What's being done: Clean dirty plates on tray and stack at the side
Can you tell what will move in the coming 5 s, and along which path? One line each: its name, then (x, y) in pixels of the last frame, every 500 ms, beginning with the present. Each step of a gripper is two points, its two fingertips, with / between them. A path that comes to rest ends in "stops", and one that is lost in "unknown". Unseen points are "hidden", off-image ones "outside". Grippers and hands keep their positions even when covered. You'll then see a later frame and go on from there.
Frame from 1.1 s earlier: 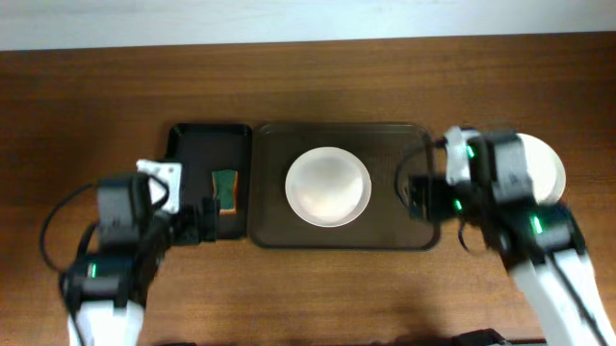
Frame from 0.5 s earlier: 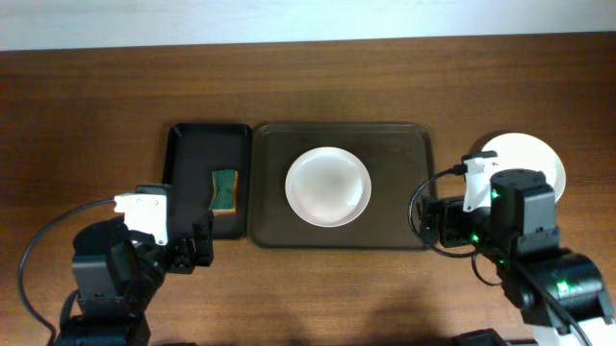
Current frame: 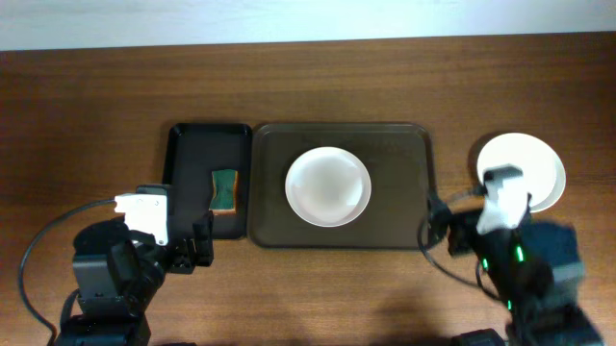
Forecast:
robot's right gripper: (429, 190)/(485, 179) (444, 201)/(501, 196) (429, 212)/(480, 206) stops

